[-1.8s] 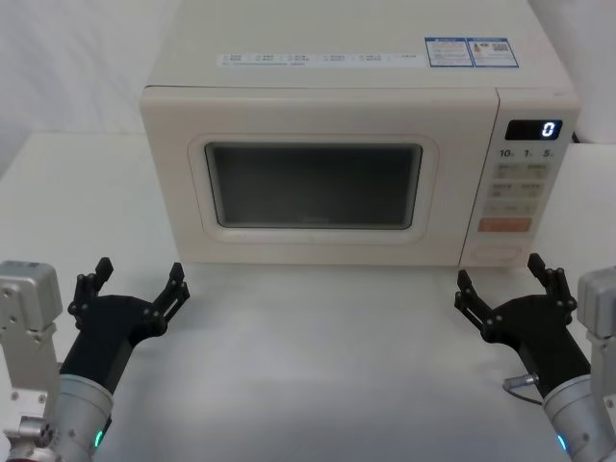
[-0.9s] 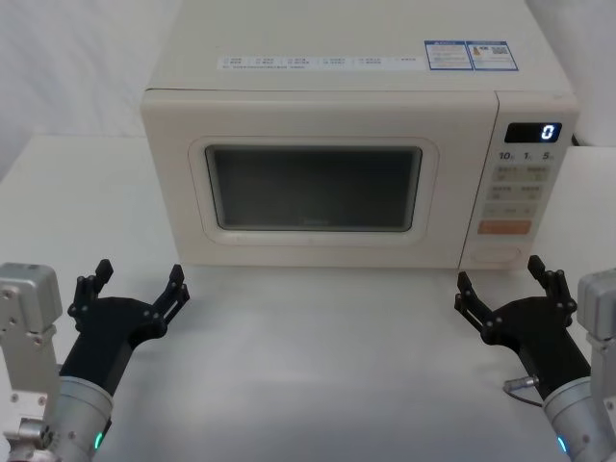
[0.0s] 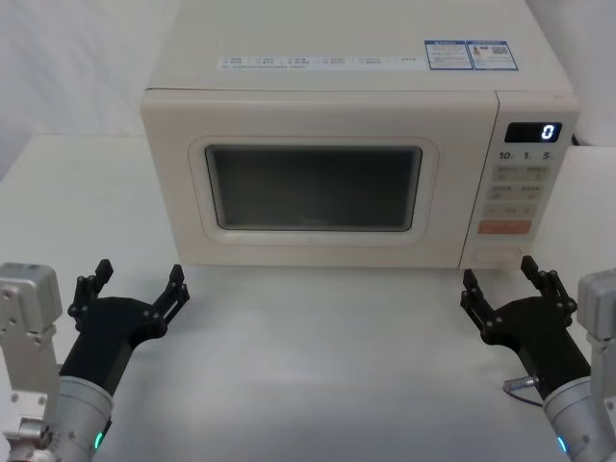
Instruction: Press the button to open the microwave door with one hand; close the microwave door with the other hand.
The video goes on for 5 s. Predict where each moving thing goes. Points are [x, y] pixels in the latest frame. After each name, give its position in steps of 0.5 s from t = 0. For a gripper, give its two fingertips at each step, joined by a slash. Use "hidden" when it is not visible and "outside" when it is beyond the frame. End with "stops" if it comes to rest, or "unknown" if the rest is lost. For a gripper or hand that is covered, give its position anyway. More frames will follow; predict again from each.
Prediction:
right gripper: [469, 272]/[527, 259] [484, 269]/[512, 262] [497, 267]/[504, 265] [496, 268]/[503, 266] [498, 265]/[506, 264] [510, 253]/[518, 252] [506, 256]/[514, 255] [501, 261]/[509, 260] [494, 258]/[501, 257] [492, 254]/[499, 253] [495, 249]/[502, 249]

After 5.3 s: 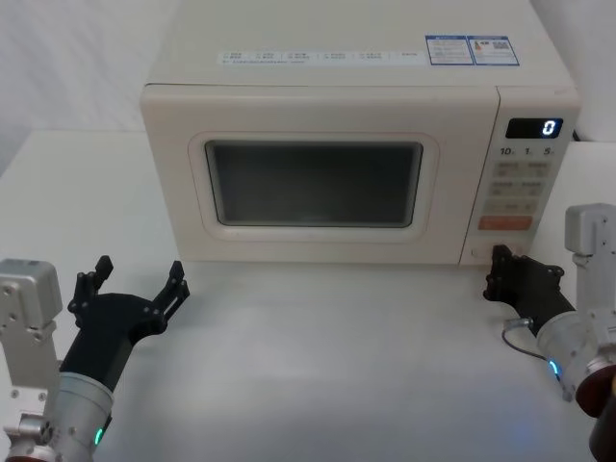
cream microwave door: [320, 176] [319, 177] [317, 180] [285, 260] [203, 274] [191, 277] stops
right gripper: [497, 248]/[503, 247] [499, 248]/[507, 247] [494, 248]/[501, 247] [490, 247]/[498, 246] [496, 250]/[502, 249] [497, 259]/[505, 258] [522, 243]/[529, 242] [552, 220]/[559, 219] [614, 204]/[614, 203] [608, 207]/[614, 206] [596, 207]/[614, 203]

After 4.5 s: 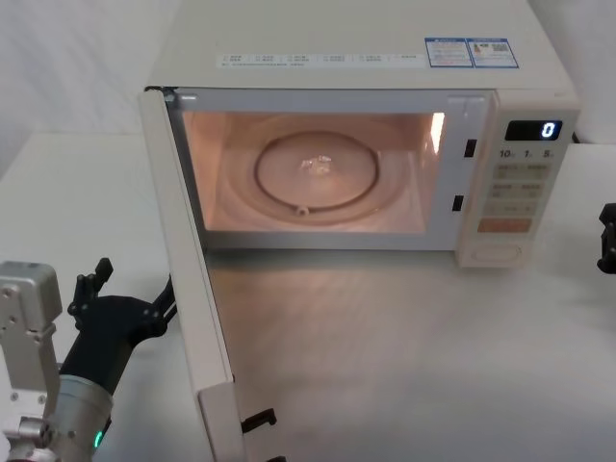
left gripper: [106, 262]/[177, 267] [106, 262]/[177, 267] [106, 263]/[177, 268] [106, 263]/[177, 268] [106, 263]/[177, 268] [106, 262]/[177, 267] [106, 259]/[177, 264] [114, 259]/[169, 262] [128, 263]/[154, 264] [135, 268]/[145, 269] [128, 270]/[135, 271]
right gripper: [608, 207]/[614, 206] [596, 207]/[614, 203] [583, 207]/[614, 199] [580, 208]/[614, 199] stops

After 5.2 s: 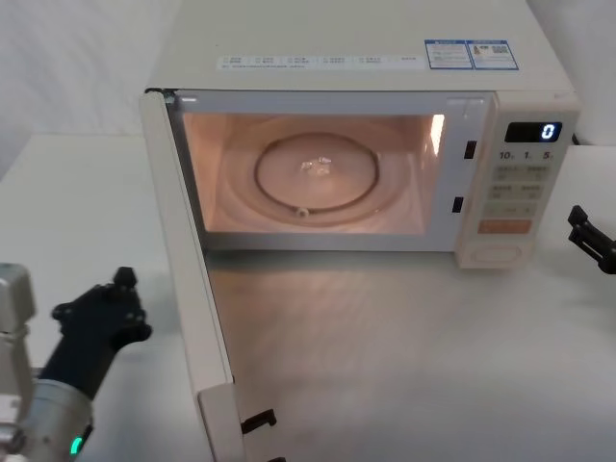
cream microwave door: [192, 277] [192, 277] [192, 277] [201, 275] [239, 258] [276, 240] [314, 222] [316, 211] [319, 199] [321, 188] [320, 183]
left gripper: [122, 270]/[130, 271] [66, 269]/[75, 269] [86, 245]/[95, 252] [163, 262]/[171, 271] [236, 243]/[245, 251] [310, 223]/[318, 231] [383, 204]/[392, 211] [415, 189]/[423, 195] [446, 173]/[454, 179] [469, 159]/[475, 165] [463, 153]/[469, 158]

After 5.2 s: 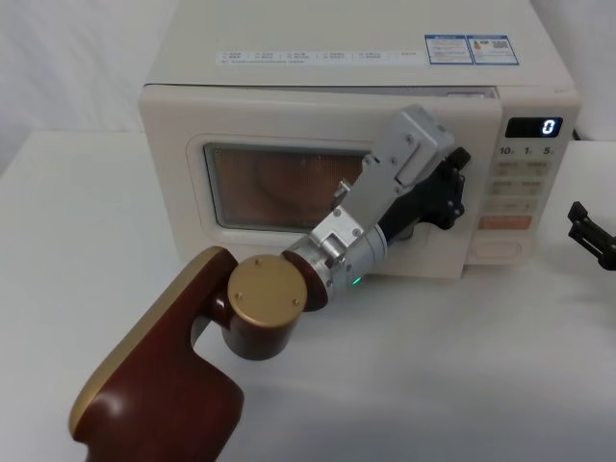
left gripper: [461, 150]/[468, 156] [460, 142]/[467, 147] [457, 142]/[464, 148] [456, 140]/[463, 146] [423, 172]/[430, 177] [388, 207]/[396, 212] [266, 212]/[274, 215] [165, 226]/[173, 228] [97, 244]/[106, 245] [74, 266]/[83, 266] [97, 262]/[105, 262]

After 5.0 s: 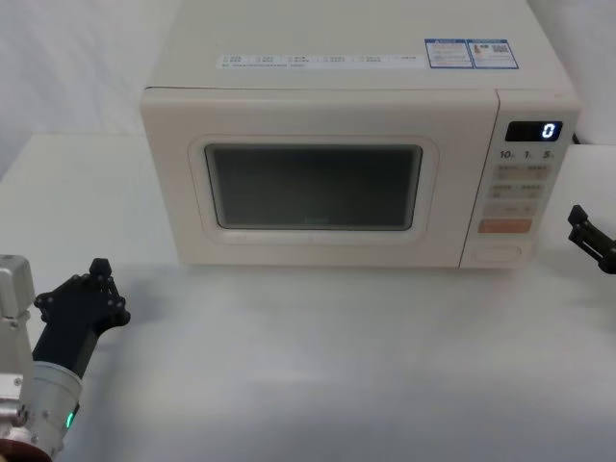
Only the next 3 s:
left gripper: [97, 262]/[105, 262] [105, 260]/[113, 261] [107, 261]/[115, 262] [108, 261]/[115, 261] [105, 259]/[120, 260] [94, 255]/[131, 257] [83, 254]/[143, 257]

